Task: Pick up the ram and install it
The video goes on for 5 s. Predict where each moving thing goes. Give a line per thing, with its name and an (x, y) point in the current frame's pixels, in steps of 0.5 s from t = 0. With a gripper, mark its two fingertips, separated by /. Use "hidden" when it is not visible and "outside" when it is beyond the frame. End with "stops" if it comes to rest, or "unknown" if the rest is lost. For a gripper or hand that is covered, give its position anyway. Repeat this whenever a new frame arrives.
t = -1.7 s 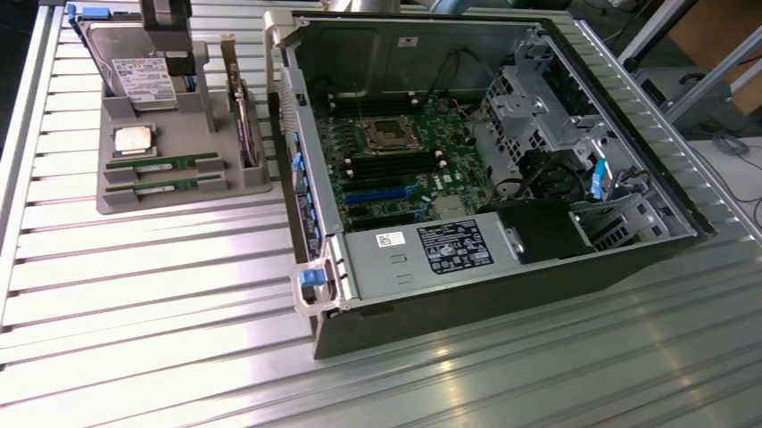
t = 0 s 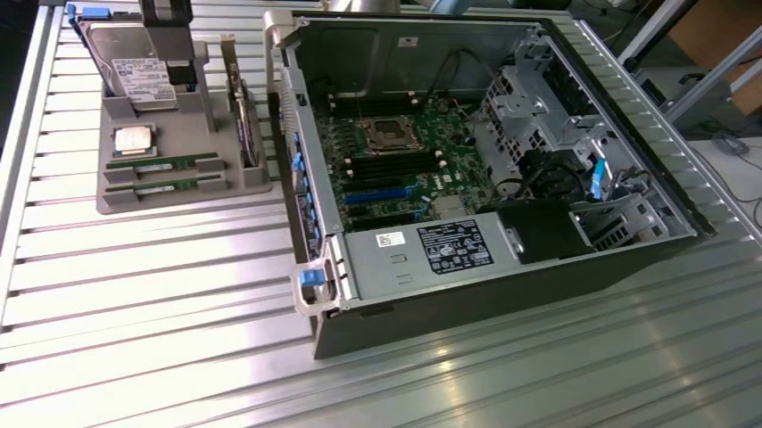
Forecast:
black robot gripper: (183, 83)/(182, 77) (184, 88)/(183, 82) (185, 93)/(184, 87) (186, 96)/(185, 90) (186, 98)/(185, 92) (187, 100)/(186, 94) (187, 102)/(186, 96) (187, 104)/(187, 98) stops

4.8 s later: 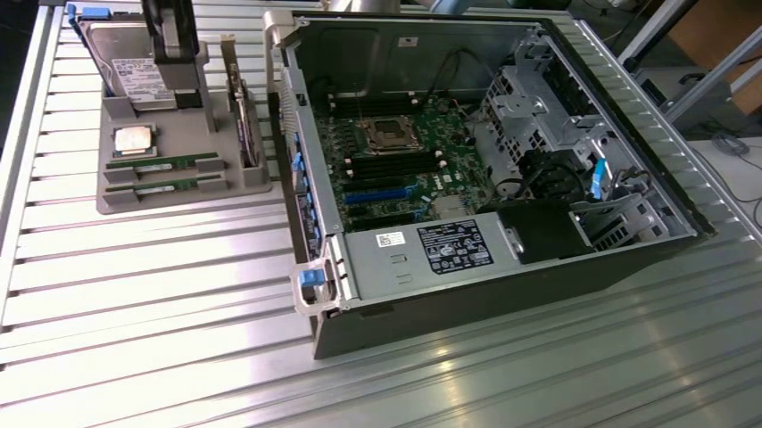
black robot gripper: (189, 108)/(188, 102) (190, 110)/(189, 104) (190, 111)/(189, 105) (190, 113)/(190, 107) (191, 115)/(190, 109) (192, 117)/(191, 111) (192, 119)/(192, 114) (193, 122)/(193, 116) (194, 125)/(193, 119) stops

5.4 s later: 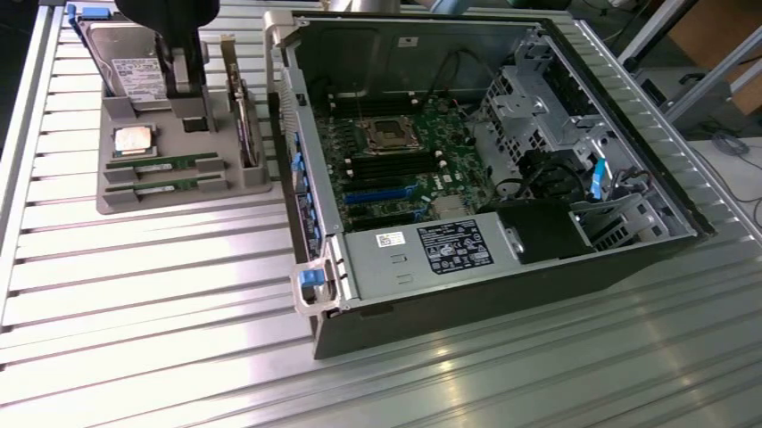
black robot gripper: (196, 131)/(195, 125) (197, 133)/(196, 127) (198, 135)/(197, 129) (198, 137)/(197, 131) (198, 139)/(198, 133) (199, 141)/(198, 135) (199, 142)/(199, 137) (200, 144)/(199, 138) stops

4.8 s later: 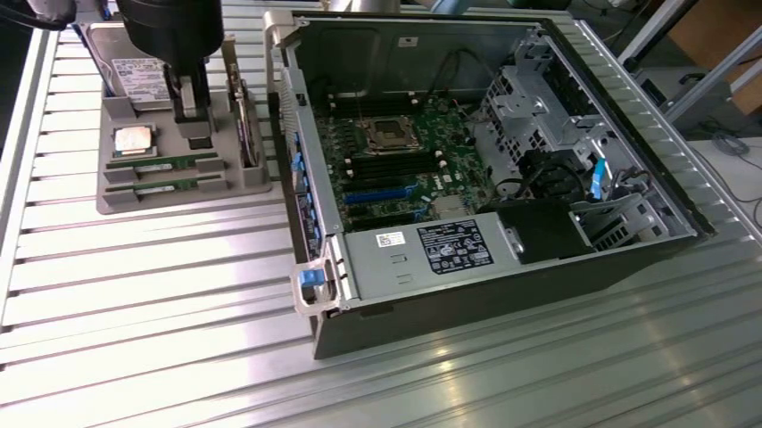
black robot gripper: (201, 149)/(200, 143) (202, 150)/(201, 144) (202, 152)/(201, 146) (203, 153)/(201, 147) (203, 155)/(202, 149) (203, 157)/(202, 151) (197, 160)/(196, 154) (186, 163)/(185, 157) (180, 166)/(179, 159) stops

